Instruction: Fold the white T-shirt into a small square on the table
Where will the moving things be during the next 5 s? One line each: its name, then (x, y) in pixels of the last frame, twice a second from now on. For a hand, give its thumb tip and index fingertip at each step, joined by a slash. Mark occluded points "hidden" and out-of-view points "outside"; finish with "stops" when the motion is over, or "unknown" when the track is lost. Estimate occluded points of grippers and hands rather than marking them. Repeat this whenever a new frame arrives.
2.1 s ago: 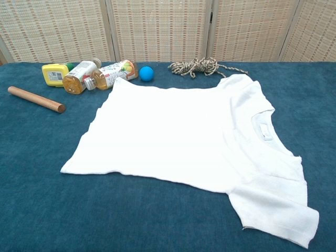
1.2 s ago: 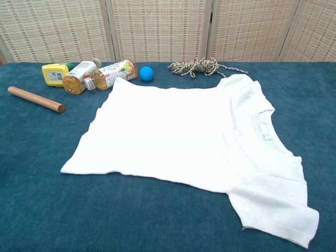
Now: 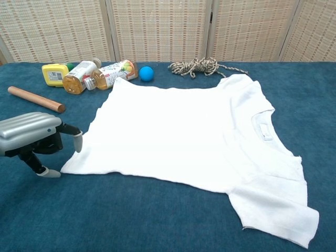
left robot hand: (60, 175)/(79, 152) (66, 175)/(83, 152) (73, 167)/(84, 154) (80, 160)/(83, 158) (83, 159)/(87, 157) (81, 159)/(85, 157) (79, 159)/(83, 157) (79, 159)/(83, 157) (79, 159)/(83, 157) (78, 160)/(82, 157) (76, 158)/(80, 155)
right robot hand: outside outside outside outside outside (335, 168)/(328, 138) (326, 182)/(301, 161) (314, 189)/(295, 166) (307, 186)/(289, 167) (297, 180)/(286, 168) (295, 173)/(291, 167)

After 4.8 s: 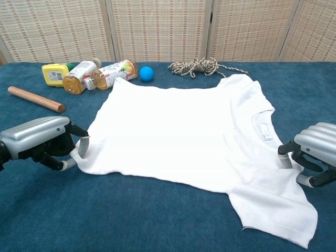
white T-shirt: (199, 143) (199, 143) (201, 151) (200, 160) (197, 174) (192, 186) (186, 200) (190, 186) (191, 173) (193, 167) (192, 165)
left robot hand: (78, 160)/(82, 157) (75, 155)/(78, 152) (47, 157)/(50, 154) (5, 172)/(7, 169) outside outside outside outside (25, 145)/(29, 142) (49, 139)/(52, 136) (69, 137)/(72, 135)
right robot hand: (293, 175)/(289, 170) (297, 169)/(292, 163) (319, 166)/(313, 157) outside outside outside outside outside outside (335, 149)/(331, 141) (322, 139)/(318, 131)

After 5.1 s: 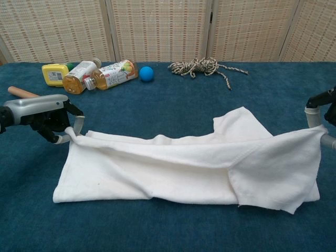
white T-shirt: (192, 165) (188, 163) (187, 163) (186, 162) (185, 162) (186, 162) stops
left robot hand: (73, 137)/(76, 135) (77, 135)/(80, 134) (80, 134)/(83, 133) (74, 135)/(93, 109) (61, 130)/(81, 96) (58, 129)/(78, 94) (56, 129)/(77, 94) (58, 130)/(79, 96) (55, 132)/(77, 97) (48, 128)/(70, 91) (40, 121)/(61, 84)
right robot hand: (319, 137)/(316, 129) (301, 130)/(298, 123) (294, 131)/(291, 124) (287, 129)/(284, 123) (282, 133)/(279, 127) (286, 136)/(282, 130) (293, 139)/(290, 133) (307, 143)/(304, 137) (295, 151)/(291, 144) (296, 150)/(270, 105) (305, 144)/(274, 88)

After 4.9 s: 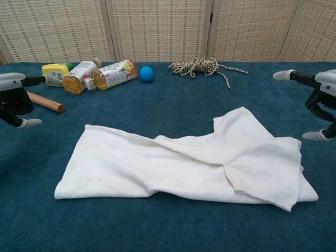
left robot hand: (41, 122)/(62, 85) (32, 120)/(54, 80) (27, 122)/(49, 81) (24, 122)/(45, 80) (23, 122)/(45, 80) (23, 121)/(45, 79) (21, 121)/(43, 79) (14, 125)/(37, 83) (11, 127)/(33, 85) stops
right robot hand: (302, 136)/(273, 77) (316, 177)/(280, 135) (312, 213)/(285, 186) (283, 197)/(272, 185) (279, 189)/(280, 183) (277, 172)/(279, 166) (259, 126)/(261, 122) (250, 114)/(248, 112) (246, 109)/(241, 105) (251, 102)/(240, 82) (254, 110)/(243, 90)

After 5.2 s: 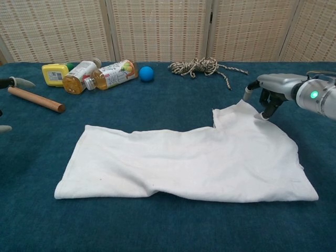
white T-shirt: (189, 159) (189, 159) (189, 159) (189, 159) (186, 163) stops
left robot hand: (12, 129)/(35, 86) (8, 131)/(32, 88) (8, 132)/(32, 89) (10, 129)/(33, 86) (11, 129)/(35, 85) (12, 130)/(36, 87) (13, 128)/(37, 85) (10, 139)/(44, 104) (35, 153)/(67, 127) (56, 157)/(85, 136) (66, 161)/(93, 142)
right robot hand: (254, 116)/(245, 101) (244, 120)/(238, 106) (244, 113)/(242, 102) (249, 112)/(245, 100) (264, 137)/(258, 129) (285, 154)/(272, 140) (296, 172)/(252, 115) (312, 98)/(281, 23) (328, 89)/(302, 8) (335, 84)/(319, 2) (335, 84)/(326, 2)

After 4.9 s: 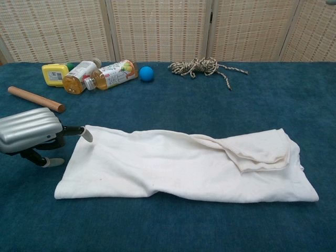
white T-shirt: (185, 165) (185, 165) (185, 165) (185, 165) (184, 165) (166, 166) (128, 166) (106, 166) (133, 164) (152, 165) (158, 167)
left robot hand: (64, 161)/(91, 141) (74, 162)/(101, 143) (80, 162)/(98, 150) (84, 163)/(91, 159) (82, 161)/(86, 159) (57, 155)/(61, 152) (18, 147)/(21, 144) (11, 137)/(13, 134) (70, 127)/(76, 124) (128, 126)/(135, 124) (156, 141)/(163, 139)

